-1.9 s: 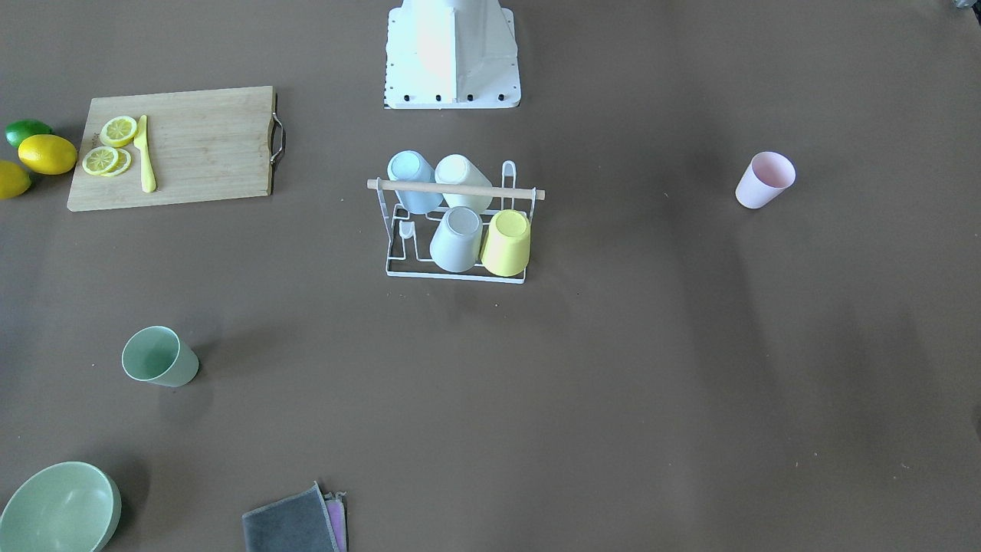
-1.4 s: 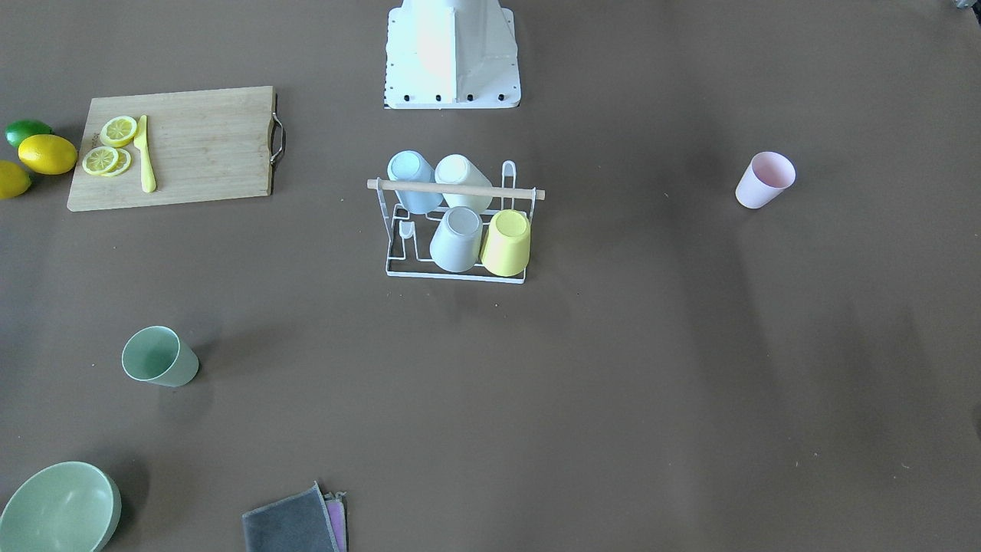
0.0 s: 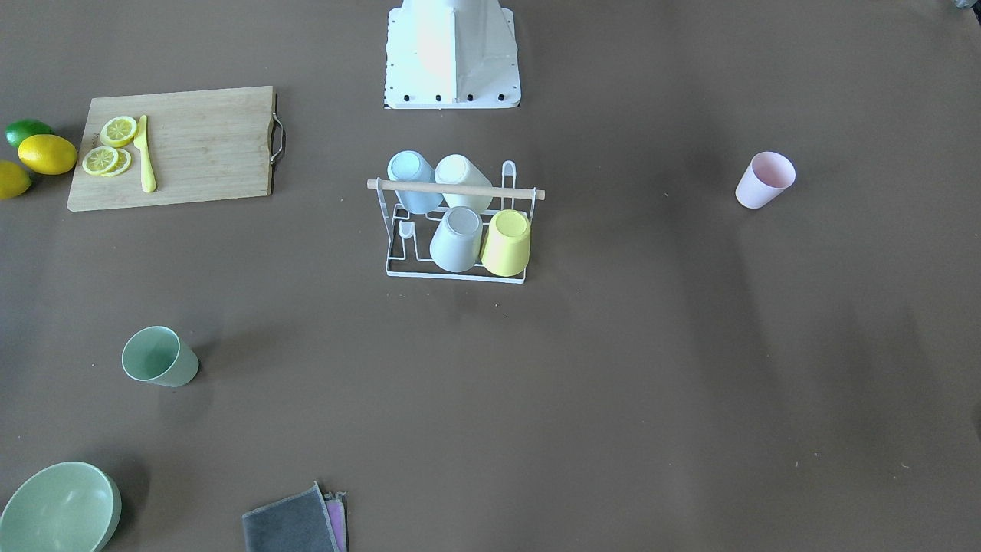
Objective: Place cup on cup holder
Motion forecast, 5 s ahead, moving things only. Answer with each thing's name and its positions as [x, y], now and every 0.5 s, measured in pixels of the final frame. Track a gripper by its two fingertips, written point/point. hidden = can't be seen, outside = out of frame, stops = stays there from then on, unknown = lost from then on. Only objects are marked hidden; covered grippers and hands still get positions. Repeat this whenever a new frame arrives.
robot's left gripper: outside outside outside outside outside outside outside outside/[932, 234] [939, 239]/[873, 225] [881, 237]/[820, 220] [793, 218]/[741, 202]
robot's right gripper: outside outside outside outside outside outside outside outside [53, 296]/outside [94, 309]/[15, 320] [118, 333]/[37, 355]

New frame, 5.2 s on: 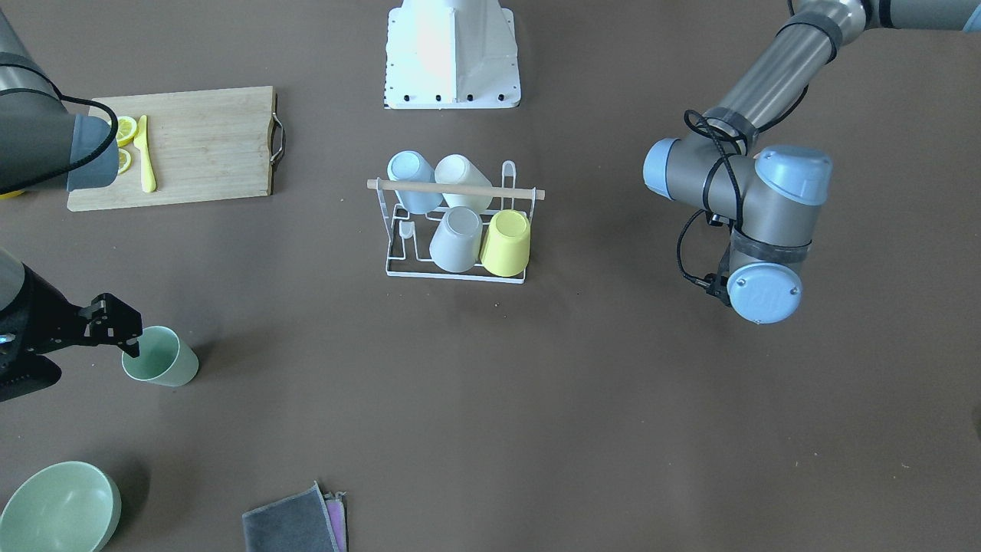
pink cup: hidden hidden hidden [765, 179] [765, 178] [765, 177] [767, 179] [770, 182] [758, 187] [722, 197] [683, 192]
robot's left gripper: [781, 217]/[730, 200] [788, 213]/[740, 190] [790, 203]/[743, 181] [793, 190]/[748, 169] [795, 183]/[751, 162] [793, 178]/[750, 158] [794, 172]/[755, 155] [802, 174]/[771, 157] [787, 195]/[758, 173] [747, 219]/[720, 193] [698, 206]/[671, 175]
robot's right gripper: [133, 351]/[54, 375] [168, 395]/[96, 418] [194, 404]/[129, 433] [194, 379]/[132, 413] [190, 373]/[129, 410] [193, 370]/[135, 409] [200, 366]/[143, 405] [194, 364]/[137, 403] [193, 360]/[137, 399] [195, 356]/[140, 392] [199, 348]/[144, 383]

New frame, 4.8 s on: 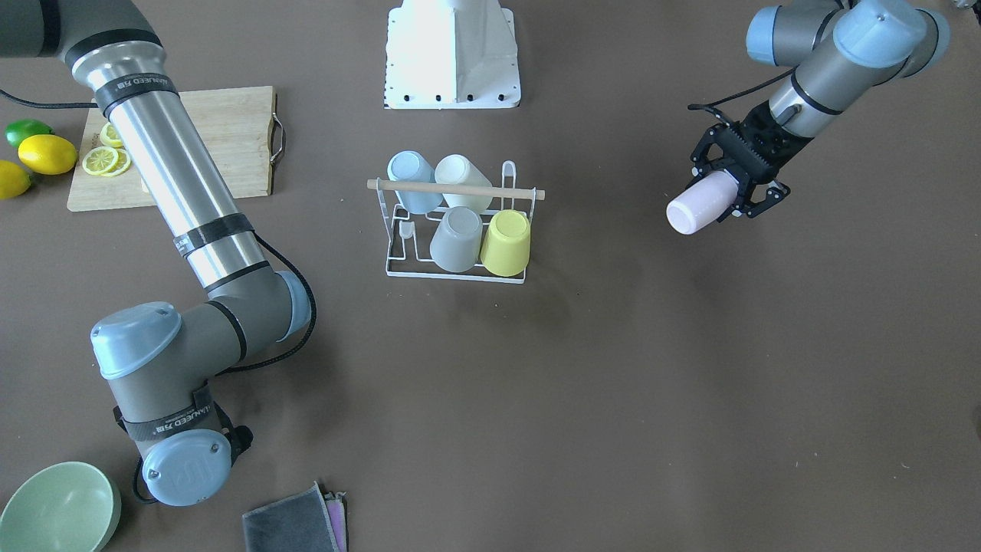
pink cup: [702, 202] [659, 178] [617, 153] [578, 137] [551, 146] [523, 154] [509, 165] [506, 179] stops
mint green cup: hidden hidden hidden hidden hidden [218, 360] [249, 358] [308, 354] [333, 338] [340, 314] [346, 291]
robot's left gripper: [716, 218]/[689, 189] [686, 199]/[657, 167] [634, 179]/[602, 150] [589, 157]/[553, 131] [548, 164]/[512, 140] [530, 176]/[496, 153] [526, 182]/[492, 161] [535, 186]/[491, 157] [541, 188]/[493, 157] [587, 183]/[538, 153] [634, 183]/[587, 152]
robot's right gripper: [198, 351]/[142, 386] [198, 345]/[143, 381] [193, 345]/[140, 380] [180, 358]/[137, 385] [204, 357]/[159, 388] [229, 343]/[181, 376] [259, 344]/[210, 377] [335, 354]/[291, 387] [396, 332]/[358, 370] [399, 306]/[364, 351] [378, 276]/[346, 325]

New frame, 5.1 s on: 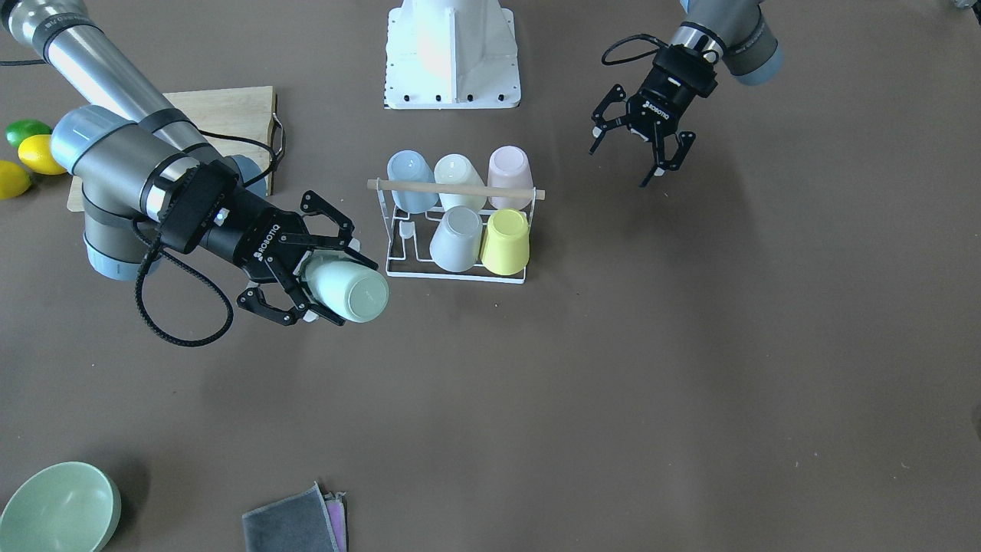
mint green cup: [346, 288] [379, 261] [412, 234] [417, 221] [416, 216] [416, 216] [417, 216] [417, 216] [415, 221] [411, 229] [408, 238]
robot's left gripper: [639, 187]/[593, 157] [727, 232]/[678, 213] [831, 223]/[787, 222] [936, 211]/[891, 208] outside outside outside outside outside outside outside
robot's right gripper: [379, 273]/[349, 322] [414, 245]/[392, 296] [443, 213]/[430, 263] [442, 199]/[432, 248] [444, 195]/[435, 244] [444, 194]/[436, 242] [441, 198]/[432, 246] [442, 199]/[433, 246] [433, 197]/[425, 244] [428, 196]/[419, 244] [417, 186]/[404, 253]

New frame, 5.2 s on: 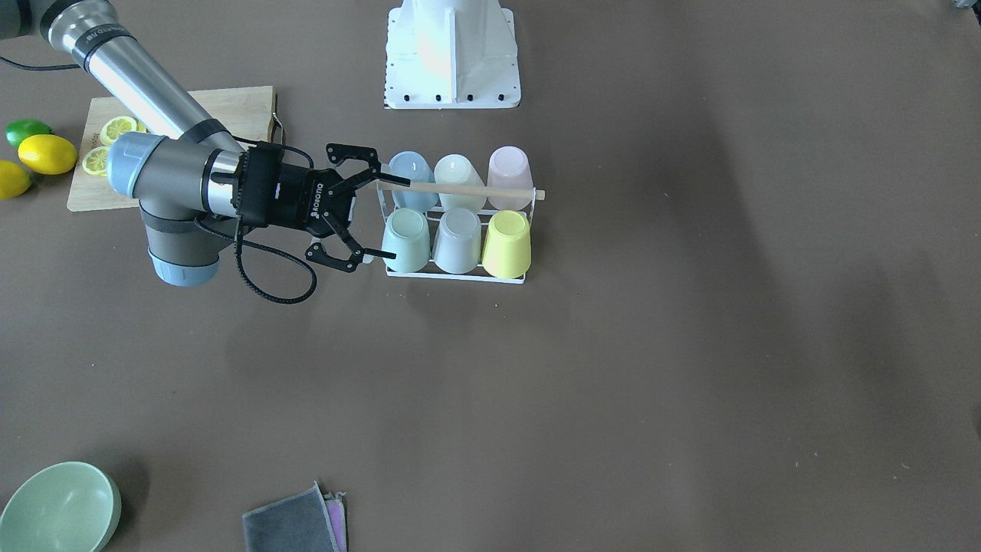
robot's right gripper: [412, 190]/[397, 257] [363, 284]/[327, 351] [313, 395]/[252, 440] [246, 397]/[175, 421] [154, 311]/[67, 328] [9, 266]/outside outside outside outside stops

